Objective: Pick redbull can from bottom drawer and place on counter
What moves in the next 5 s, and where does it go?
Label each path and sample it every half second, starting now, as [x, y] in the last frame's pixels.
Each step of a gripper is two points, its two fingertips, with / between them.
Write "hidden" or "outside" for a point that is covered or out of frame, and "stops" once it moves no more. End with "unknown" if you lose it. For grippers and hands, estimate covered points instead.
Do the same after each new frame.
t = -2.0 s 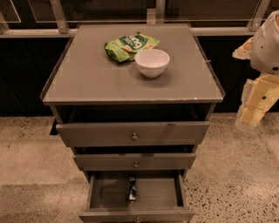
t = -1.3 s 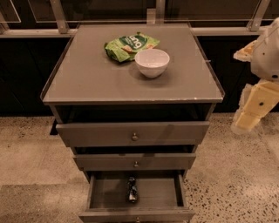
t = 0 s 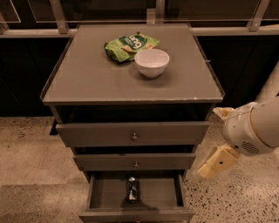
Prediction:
robot gripper: [214, 110]/[198, 175] [210, 136]/[185, 191] [210, 145]/[180, 197] [202, 158]/[173, 205] [195, 166]/[166, 208] [189, 171]/[158, 208] [183, 176]/[151, 209] [183, 178]/[150, 209] [180, 182]/[147, 210] [173, 186]/[141, 211] [170, 188]/[139, 213]

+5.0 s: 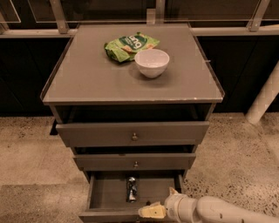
robot gripper: [170, 188]/[139, 213] [166, 190]/[135, 214] [158, 189]/[129, 213] [154, 186]/[126, 209] [155, 184]/[127, 206] [156, 182]/[128, 201] [156, 179]/[129, 196] [156, 180]/[129, 196] [153, 181]/[125, 196] [148, 182]/[121, 196] [147, 183]/[119, 197]

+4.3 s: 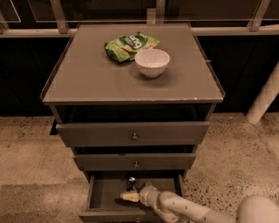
robot gripper: [149, 182]/[121, 196] [147, 182]/[120, 197] [146, 183]/[118, 197] [144, 184]/[118, 197] [142, 186]/[119, 196] [138, 187]/[122, 195] [134, 188]/[125, 194] [134, 188]/[125, 194] [138, 186]/[129, 193] [142, 185]/[133, 192] [142, 184]/[134, 192]

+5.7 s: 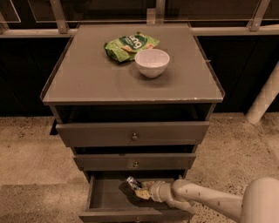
silver and blue Red Bull can: [137, 186] [140, 185] [145, 185] [145, 184] [144, 183] [145, 176] [145, 170] [145, 164] [143, 162] [141, 154] [139, 147]
robot gripper: [143, 183]/[136, 192] [147, 182]/[140, 192] [151, 181]/[145, 193] [151, 181]/[145, 192] [150, 180]/[144, 191] [151, 173]/[145, 185] [152, 166]/[145, 179] [152, 159]/[145, 174] [151, 158]/[144, 173] [149, 148]/[142, 166] [147, 140]/[141, 160]

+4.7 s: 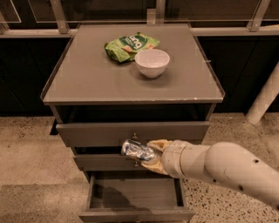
silver and blue Red Bull can: [140, 152] [139, 145] [134, 136] [130, 124] [126, 110] [123, 97] [122, 87] [122, 81] [121, 81] stops
robot gripper: [148, 144]/[142, 163] [146, 137]/[141, 158] [142, 127]/[137, 148] [136, 115]/[133, 136] [132, 99]/[130, 120] [129, 86]/[128, 106] [127, 76]/[127, 96] [126, 70]/[126, 89] [126, 72]/[125, 90] [125, 73]/[125, 91] [125, 72]/[124, 93]

